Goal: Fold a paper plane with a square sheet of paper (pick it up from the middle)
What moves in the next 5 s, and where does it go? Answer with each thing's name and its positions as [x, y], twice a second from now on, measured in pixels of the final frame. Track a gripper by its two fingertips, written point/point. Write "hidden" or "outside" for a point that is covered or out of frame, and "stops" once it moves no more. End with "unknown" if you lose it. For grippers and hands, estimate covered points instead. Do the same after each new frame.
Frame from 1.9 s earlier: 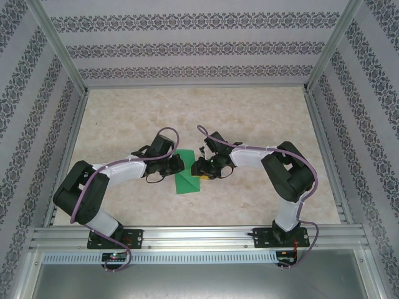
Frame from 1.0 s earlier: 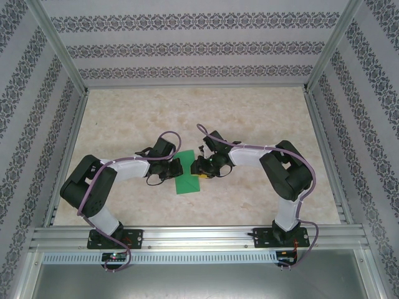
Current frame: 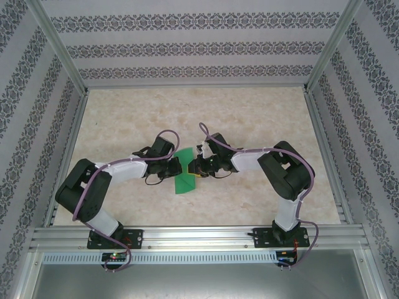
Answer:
green paper sheet: [184, 171] [199, 162] [208, 161] [209, 170] [209, 174] [209, 175] [208, 175] [208, 175] stops
robot's left gripper: [179, 172]/[180, 172] [167, 158]/[170, 157] [156, 155]/[159, 154] [145, 156]/[149, 154] [150, 159]/[155, 157] [198, 163]/[201, 162] [200, 169]/[201, 169] [200, 170]/[201, 170] [198, 168]/[204, 168] [207, 185]/[218, 193] [207, 189]/[218, 198]
robot's right gripper: [187, 173]/[189, 174] [197, 167]/[197, 167] [243, 156]/[243, 156] [215, 174]/[217, 173] [193, 168]/[204, 168] [218, 170]/[226, 174] [213, 173]/[220, 176] [212, 174]/[217, 177] [214, 174]/[215, 174] stops

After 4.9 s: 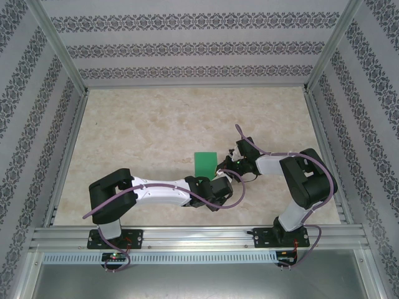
robot's left gripper: [208, 190]/[219, 200] [209, 188]/[212, 191] [210, 189]/[210, 189] [209, 189]/[210, 189] [206, 185]/[206, 185] [202, 183]/[202, 183] stops
robot's right gripper: [214, 174]/[215, 175] [214, 175]/[215, 176] [220, 171]/[223, 174] [210, 159]/[211, 160] [210, 167]/[210, 167] stops

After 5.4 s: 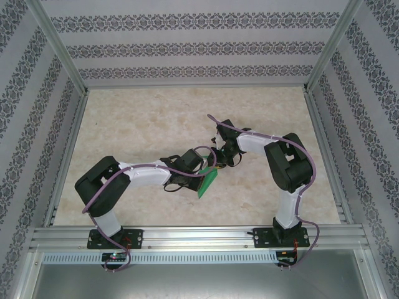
robot's right gripper: [208, 167]/[210, 167] [208, 164]/[210, 165] [211, 170]/[211, 170] [205, 178]/[206, 178] [208, 174]/[209, 175] [213, 175]/[213, 175] [213, 171]/[213, 172] [215, 170]/[215, 171] [210, 180]/[210, 181] stops

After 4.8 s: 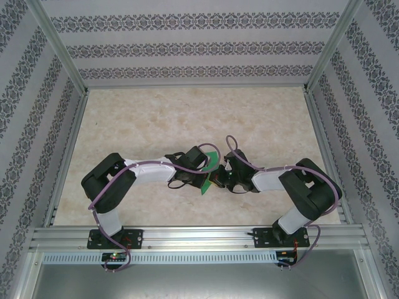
robot's right gripper: [209, 180]/[209, 180] [209, 181]/[209, 181] [206, 186]/[206, 186] [206, 185]/[206, 185] [203, 188]/[203, 188] [201, 189]/[201, 189] [200, 189]/[200, 189] [200, 191]/[200, 191] [201, 192]/[201, 193] [214, 175]/[214, 175] [210, 174]/[210, 174]

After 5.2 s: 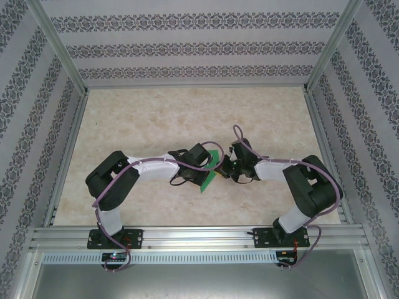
robot's left gripper: [201, 179]/[201, 179] [201, 179]/[201, 179] [186, 170]/[191, 171] [210, 186]/[210, 186] [207, 191]/[208, 191] [209, 182]/[210, 182] [205, 189]/[206, 189] [200, 188]/[202, 187] stops
robot's right gripper: [214, 171]/[214, 171] [214, 168]/[214, 168] [214, 168]/[214, 168] [214, 169]/[215, 169] [213, 164]/[214, 165] [208, 172]/[208, 172] [208, 173]/[209, 174] [208, 173]/[209, 173] [208, 173]/[209, 173] [205, 171]/[206, 171] [215, 167]/[216, 167]

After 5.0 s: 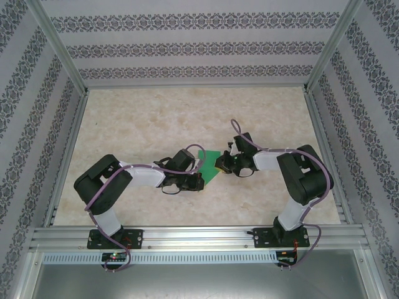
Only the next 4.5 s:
robot's left gripper: [202, 188]/[203, 188] [199, 179]/[201, 179] [198, 176]/[199, 176] [196, 177]/[197, 177] [196, 178]/[197, 178] [196, 178]/[197, 178] [195, 176]/[197, 176] [195, 176]/[197, 176] [194, 173]/[197, 173] [190, 173]/[194, 173]
robot's right gripper: [215, 167]/[216, 167] [218, 157]/[224, 162] [214, 168]/[220, 173] [210, 169]/[216, 174] [211, 168]/[218, 173] [212, 165]/[219, 171] [213, 166]/[220, 172] [207, 167]/[214, 172] [205, 169]/[211, 171] [202, 166]/[207, 169]

